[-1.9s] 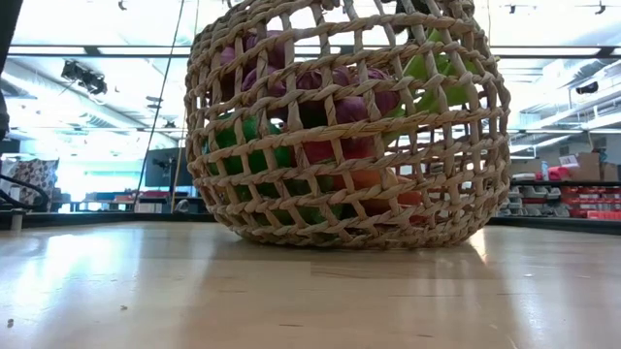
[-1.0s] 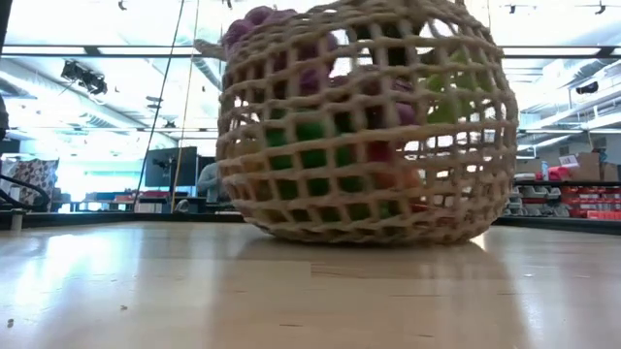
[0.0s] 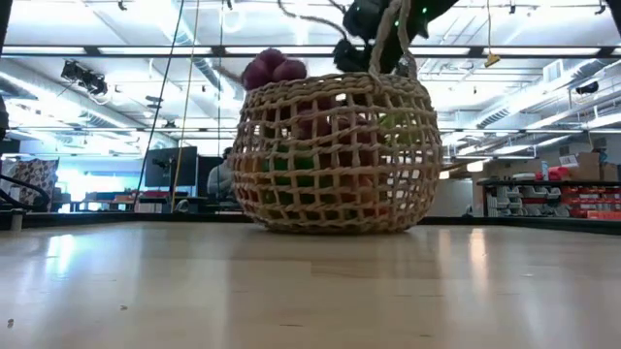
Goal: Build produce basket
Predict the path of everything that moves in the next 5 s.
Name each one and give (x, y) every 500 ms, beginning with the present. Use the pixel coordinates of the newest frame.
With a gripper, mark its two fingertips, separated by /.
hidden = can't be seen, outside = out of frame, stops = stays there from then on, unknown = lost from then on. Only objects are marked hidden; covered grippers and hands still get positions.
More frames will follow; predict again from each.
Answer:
robot's left gripper: outside outside outside outside outside outside outside (226, 4)/(226, 4) (197, 38)/(197, 38) (172, 60)/(172, 60) (169, 72)/(169, 72)
robot's right gripper: (340, 116)/(341, 117) (331, 113)/(334, 114) (327, 113)/(332, 117) (328, 119)/(339, 127) (341, 63)/(350, 75) (385, 25)/(391, 41) (423, 13)/(424, 20) (451, 32)/(451, 32) (479, 53)/(479, 53) (511, 117)/(511, 118) (479, 135)/(479, 135)

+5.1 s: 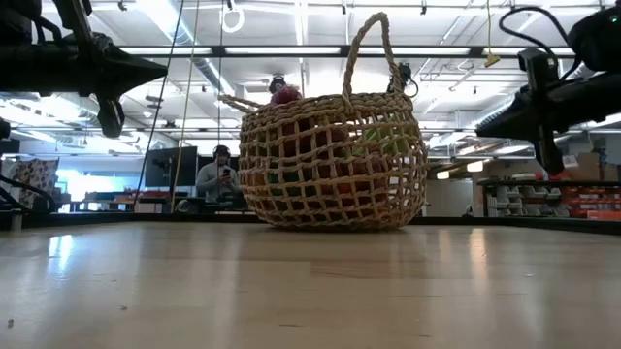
robot's left gripper: (169, 72)/(169, 72) (169, 87)/(169, 85) (170, 93)/(169, 93) stops
robot's right gripper: (476, 133)/(476, 133) (478, 134)/(478, 135) (481, 146)/(481, 146) stops

